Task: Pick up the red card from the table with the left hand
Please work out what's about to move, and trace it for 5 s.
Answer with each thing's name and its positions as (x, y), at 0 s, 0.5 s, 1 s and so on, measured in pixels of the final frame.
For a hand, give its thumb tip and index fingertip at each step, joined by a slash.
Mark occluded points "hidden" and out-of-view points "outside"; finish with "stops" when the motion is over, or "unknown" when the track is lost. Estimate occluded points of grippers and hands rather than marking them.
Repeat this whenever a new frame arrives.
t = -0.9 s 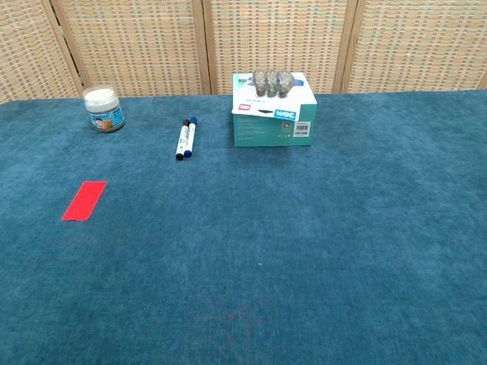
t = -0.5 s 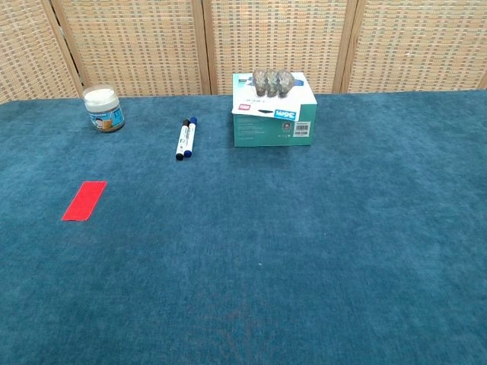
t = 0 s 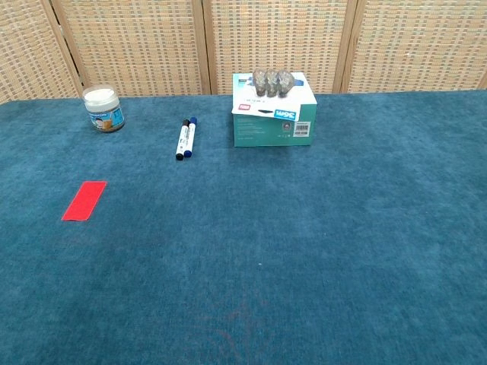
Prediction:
left robot hand: outside (43, 219)/(62, 177) (61, 220)/(76, 186) (68, 223)/(81, 191) (70, 224)/(81, 195) (73, 221)/(84, 191) (76, 202)/(89, 173) (63, 203)/(78, 174) (60, 205)/(76, 181) (65, 215)/(76, 197) (68, 221)/(76, 208)

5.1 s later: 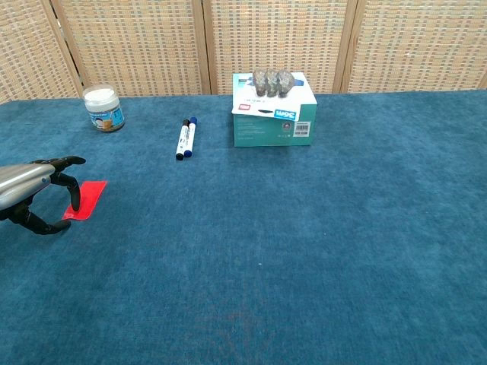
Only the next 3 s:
red card: (85, 201) (85, 201) (85, 201) (85, 195) (84, 167) (68, 77) hidden
left robot hand: (69, 222)/(76, 209) (71, 222)/(77, 211) (72, 221)/(75, 216) (72, 208)/(73, 205) (72, 150)/(75, 145) (49, 57)/(49, 51) outside

